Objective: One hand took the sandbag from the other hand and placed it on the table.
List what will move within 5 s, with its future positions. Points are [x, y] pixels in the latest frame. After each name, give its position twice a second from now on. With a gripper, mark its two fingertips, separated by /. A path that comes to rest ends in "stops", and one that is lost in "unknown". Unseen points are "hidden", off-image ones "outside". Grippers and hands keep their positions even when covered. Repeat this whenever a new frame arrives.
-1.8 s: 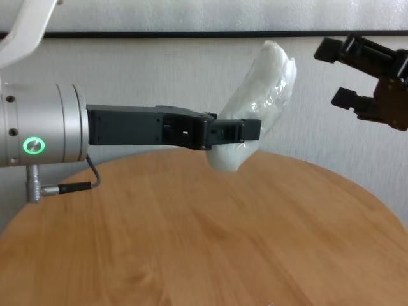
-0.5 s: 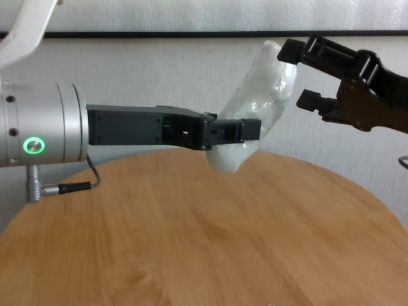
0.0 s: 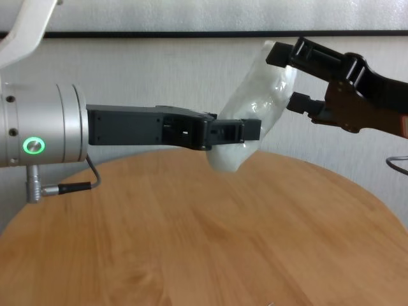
robot's right gripper: [263, 46]/[280, 93] [252, 47]/[269, 94] [242, 52]/[261, 98] [235, 56]/[255, 102] [234, 58]/[254, 103] [235, 61]/[252, 100] [238, 67]/[250, 95] [239, 69]/[249, 93] [238, 68]/[249, 93] [233, 68]/[245, 93] [227, 71]/[239, 96]

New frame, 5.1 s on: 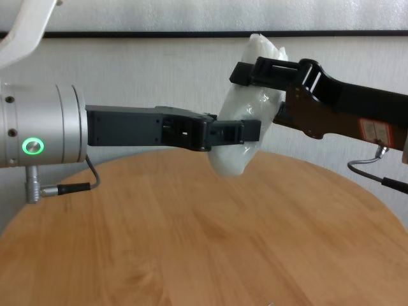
white plastic-wrapped sandbag: [248, 107] [247, 117] [254, 117] [265, 125] [277, 133] [284, 137] [291, 132] [298, 130] [305, 132] [319, 141] [333, 152]
robot's left gripper: [242, 110]/[259, 113] [238, 109]/[266, 115] [232, 108]/[271, 116] [228, 108]/[271, 118] [210, 103]/[254, 111] [182, 90]/[229, 94] [172, 85]/[220, 85] [166, 86]/[214, 83] [157, 88]/[205, 84] [154, 90]/[203, 87] [149, 92]/[198, 89]
robot's right gripper: [226, 72]/[239, 97] [227, 78]/[240, 102] [235, 80]/[248, 103] [246, 87]/[258, 108] [258, 101]/[271, 120] [264, 103]/[277, 122] [272, 100]/[285, 117] [279, 100]/[292, 117] [287, 105]/[301, 120] [300, 114]/[314, 128] [310, 127]/[326, 140]

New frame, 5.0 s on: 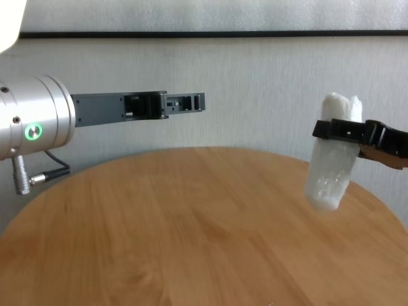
white plastic-wrapped sandbag: [333, 152] [334, 160] [337, 169] [346, 180] [354, 193] [354, 195] [354, 195] [338, 205] [321, 216] stops
robot's left gripper: [149, 92]/[198, 89] [140, 100]/[190, 98] [136, 107]/[186, 106] stops
robot's right gripper: [310, 127]/[326, 140] [313, 137]/[329, 148] [314, 148]/[331, 158] [324, 161]/[341, 169] [329, 173]/[347, 180] [329, 175]/[348, 182] [328, 174]/[349, 182] [323, 172]/[353, 183] [321, 170]/[355, 182] [314, 153]/[347, 162] [297, 128]/[330, 136]

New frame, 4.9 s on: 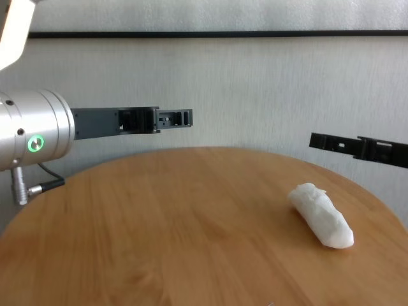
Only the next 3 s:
robot's right gripper: [301, 133]/[333, 141] [280, 116]/[313, 123] [258, 109]/[292, 114] [239, 98]/[274, 104] [227, 93]/[262, 98] [221, 93]/[256, 98] [221, 93]/[256, 98]

